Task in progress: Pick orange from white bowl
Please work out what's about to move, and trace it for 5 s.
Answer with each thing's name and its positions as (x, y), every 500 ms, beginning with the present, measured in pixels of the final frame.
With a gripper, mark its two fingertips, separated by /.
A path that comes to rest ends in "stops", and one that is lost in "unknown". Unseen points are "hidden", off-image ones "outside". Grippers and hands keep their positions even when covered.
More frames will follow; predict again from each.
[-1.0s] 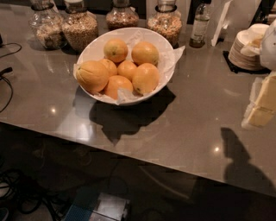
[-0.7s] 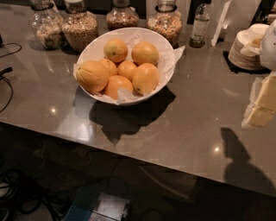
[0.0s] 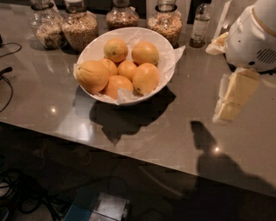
robot gripper: (219, 122)/(207, 52) (182, 113)/(167, 51) (150, 104)/(136, 49) (119, 99)/(107, 52) (88, 98)/(77, 55) (74, 99)/(62, 56) (81, 99)/(73, 56) (91, 94)/(89, 54) (87, 80)/(88, 50) (83, 82)/(84, 56) (86, 86)/(88, 58)

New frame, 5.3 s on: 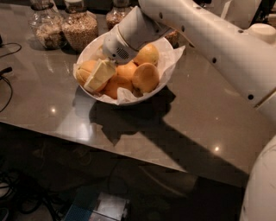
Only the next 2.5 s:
large orange: (92, 76) (93, 77) (95, 77) (96, 76) (98, 75) (99, 86)
robot gripper: (88, 90)/(91, 59) (89, 91)/(92, 60) (91, 92)/(94, 61) (92, 93)/(95, 61) (91, 98)/(94, 57) (90, 116)/(94, 62)

